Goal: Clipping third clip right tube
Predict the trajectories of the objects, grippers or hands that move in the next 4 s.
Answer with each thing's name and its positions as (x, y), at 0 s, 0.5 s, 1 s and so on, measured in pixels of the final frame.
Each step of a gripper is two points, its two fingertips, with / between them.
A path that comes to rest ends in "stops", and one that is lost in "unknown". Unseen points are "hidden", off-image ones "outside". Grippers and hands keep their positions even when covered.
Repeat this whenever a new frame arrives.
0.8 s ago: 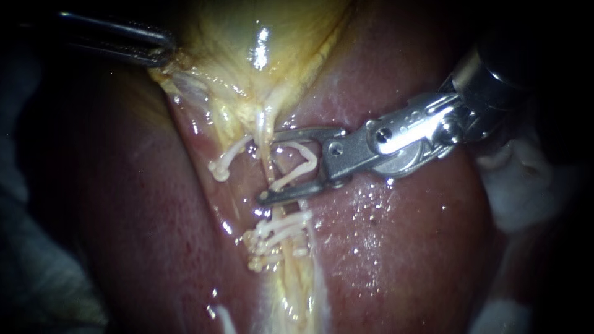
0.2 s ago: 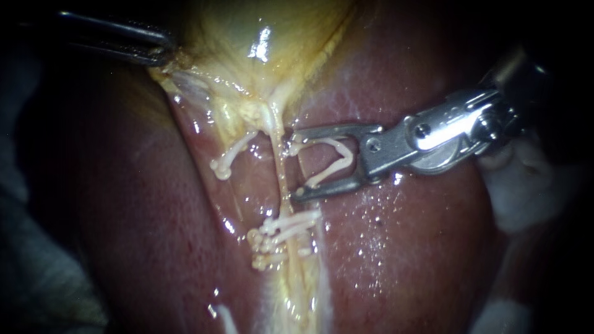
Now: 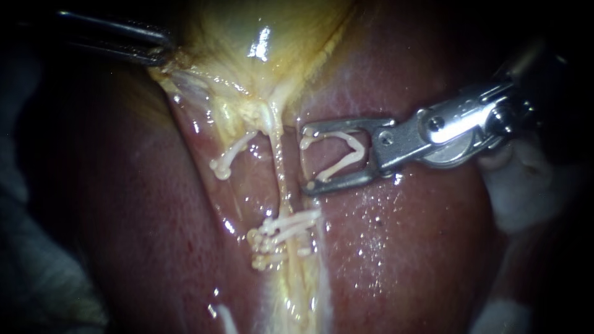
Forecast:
white surgical clip: (335, 156) (343, 162) (328, 161) (312, 160) (297, 159) (284, 156) (270, 154) (264, 154) (262, 157)
right gripper: (300, 128)/(303, 189) (308, 135)/(310, 195) (296, 139)/(295, 190) (285, 142)/(280, 185) (271, 144)/(264, 181) (253, 144)/(248, 177) (236, 145)/(232, 174) (229, 148)/(225, 172) (228, 154)/(223, 170)

